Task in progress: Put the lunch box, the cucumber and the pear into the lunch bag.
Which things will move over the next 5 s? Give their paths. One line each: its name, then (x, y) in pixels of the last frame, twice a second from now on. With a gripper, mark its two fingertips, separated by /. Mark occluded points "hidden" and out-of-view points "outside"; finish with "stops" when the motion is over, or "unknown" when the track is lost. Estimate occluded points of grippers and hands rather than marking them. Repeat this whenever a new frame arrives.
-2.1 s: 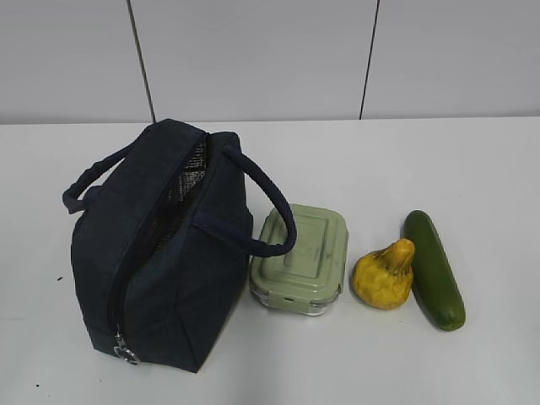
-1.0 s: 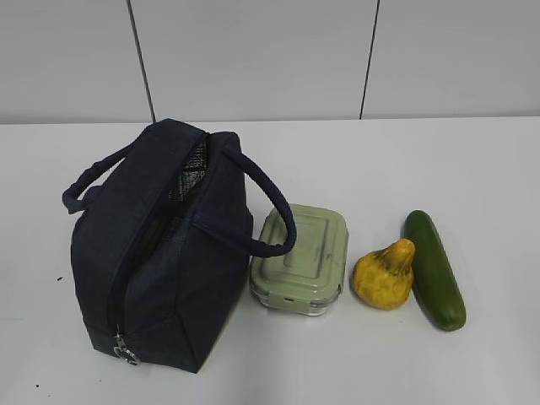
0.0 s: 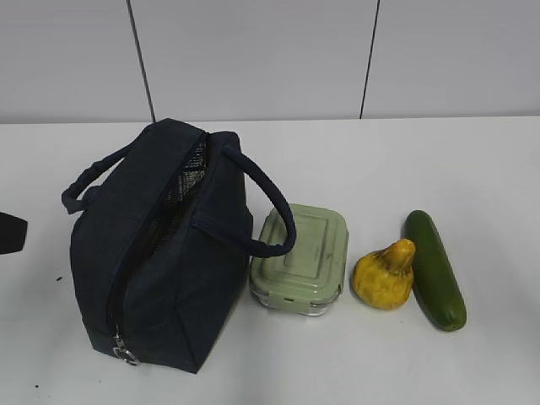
navy lunch bag: (160, 246) (160, 246) (163, 246) (163, 246) (163, 246) (164, 245) (164, 245) (164, 244) (166, 241) (166, 238) (166, 236)
green cucumber: (435, 270) (435, 270) (435, 270) (435, 270) (436, 271) (438, 274) (436, 238) (351, 117) (155, 132) (183, 172) hidden
robot's left gripper: outside/(10, 235) (46, 227)/(66, 230) (78, 240)/(96, 243) (102, 240)/(103, 240) (103, 239)/(103, 239) (104, 237)/(104, 237) (104, 236)/(104, 236) (104, 233)/(104, 233) (110, 223)/(110, 223) (109, 218)/(109, 218) (109, 217)/(109, 217)
robot's right gripper: outside (519, 275)/outside (494, 203)/(521, 201) (461, 206)/(485, 206) (420, 210)/(459, 211) (406, 234)/(445, 235) (413, 220)/(440, 221) (333, 51)/(358, 63) (125, 47)/(157, 63) (173, 137)/(200, 137) (186, 131)/(226, 129)

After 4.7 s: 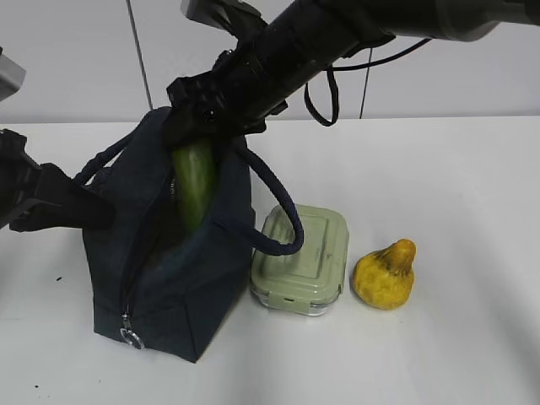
yellow pear: (383, 276) (383, 276) (383, 276) (384, 269) (385, 252) (277, 160) (179, 170) hidden hidden hidden hidden
robot's right gripper: (170, 137)/(203, 137) (223, 94)/(261, 93) (365, 169)/(406, 158) (385, 252)/(420, 240) (385, 265)/(397, 261) (314, 100)/(326, 99) (199, 166)/(210, 163) (192, 162)/(224, 159) (321, 127)/(350, 132) (342, 237)/(364, 255) (325, 245)/(342, 264)

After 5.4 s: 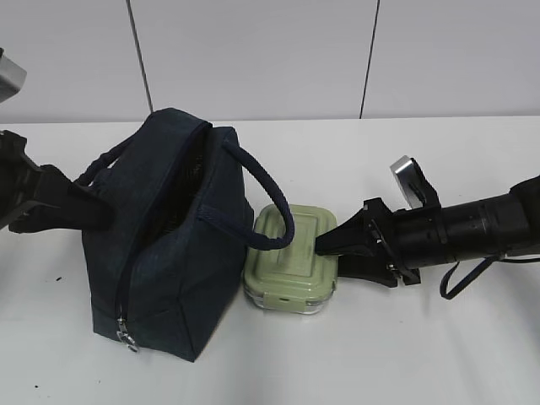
green lidded lunch box: (291, 259) (291, 259) (289, 257) (287, 256) (289, 259) (289, 259) (283, 256) (300, 232) (316, 190) (236, 153) (157, 117)
robot's right gripper: (318, 245)/(333, 265) (318, 245)/(334, 265) (316, 243)/(332, 264) (315, 231)/(329, 254) (318, 250)/(336, 272) (314, 252)/(333, 275) (299, 261)/(315, 277) (310, 249)/(324, 260) (357, 200)/(374, 208) (329, 95)/(346, 108) (192, 121)/(214, 132)

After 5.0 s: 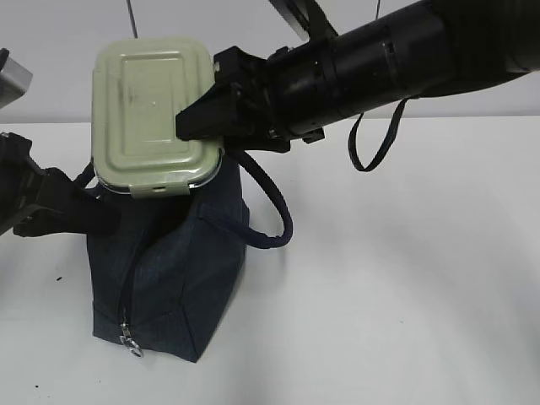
navy lunch bag: (166, 236) (178, 237) (184, 236) (181, 236) (177, 237) (172, 237) (175, 235) (174, 234) (205, 218) (264, 222) (286, 230)
green lidded lunch box: (157, 117) (209, 171) (227, 191) (211, 210) (195, 224) (195, 218) (201, 215) (201, 214) (229, 202) (285, 207) (307, 214)
yellow pear: hidden (168, 276) (168, 276) hidden hidden hidden (159, 282) (159, 281) (180, 259) hidden hidden
robot's left gripper: (114, 223)/(114, 223) (114, 222)/(114, 222) (115, 220)/(116, 220) (117, 224)/(117, 224) (118, 225)/(118, 225) (118, 225)/(118, 225) (118, 225)/(118, 225) (118, 225)/(118, 225) (124, 195)/(124, 195) (209, 191)/(209, 191) (203, 192)/(224, 190)
robot's right gripper: (192, 121)/(214, 132) (231, 177)/(253, 180) (261, 201)/(283, 202) (191, 201)/(215, 205) (181, 219)/(211, 222) (190, 160)/(222, 158) (226, 143)/(259, 138) (240, 178)/(247, 176) (257, 162)/(258, 162) (347, 152)/(348, 152) (331, 169)/(370, 164)

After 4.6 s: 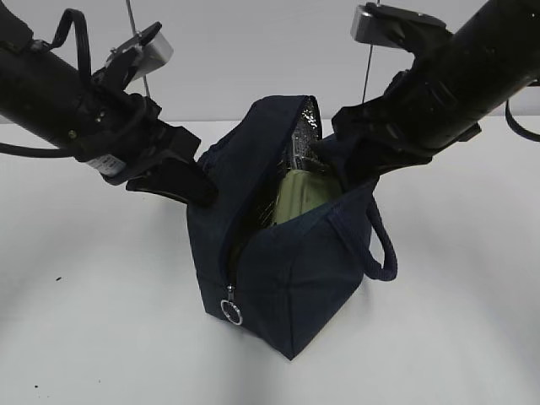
navy lunch bag: (282, 226) (287, 232) (293, 237) stops
green lidded lunch box: (303, 211) (309, 216) (315, 221) stops
robot's left gripper: (213, 198)/(213, 198) (195, 173)/(219, 172) (146, 129)/(171, 136) (134, 180)/(159, 189) (140, 182)/(163, 187) stops
robot's right gripper: (351, 168)/(352, 168) (339, 142)/(381, 135) (399, 146)/(444, 121) (451, 198)/(496, 169) (429, 177)/(462, 157) (380, 186)/(404, 175) (336, 278)/(356, 254) (329, 262)/(349, 239) (301, 282)/(321, 257) (268, 361)/(284, 335) (269, 361)/(286, 335)

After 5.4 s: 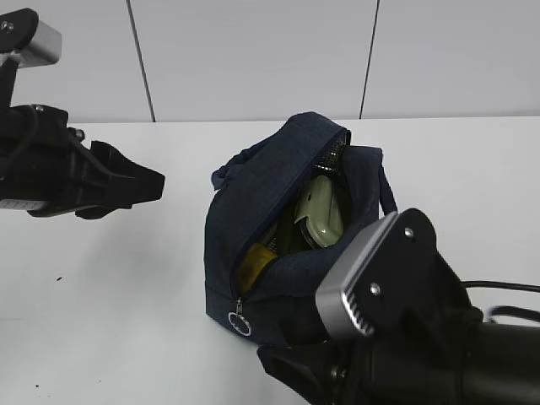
green lidded lunch box: (316, 222) (316, 222) (316, 222) (318, 222) (321, 223) (325, 223) (328, 224) (328, 225) (327, 225) stops
robot's left gripper: (143, 183)/(161, 187) (143, 183)/(161, 187) (143, 183)/(161, 187) (145, 181)/(163, 184) (145, 181)/(163, 184) (145, 181)/(163, 184) (145, 181)/(163, 183) (145, 181)/(163, 184) (146, 182)/(164, 185) (148, 187)/(166, 190) (170, 239)/(184, 250)
robot's right gripper: (271, 354)/(288, 329) outside/(279, 378) (242, 373)/(258, 352) (253, 363)/(270, 345) (235, 347)/(252, 330) (225, 338)/(242, 323) (231, 332)/(247, 320) (241, 326)/(241, 326) (247, 339)/(247, 339) (255, 340)/(255, 340) (241, 319)/(241, 318)

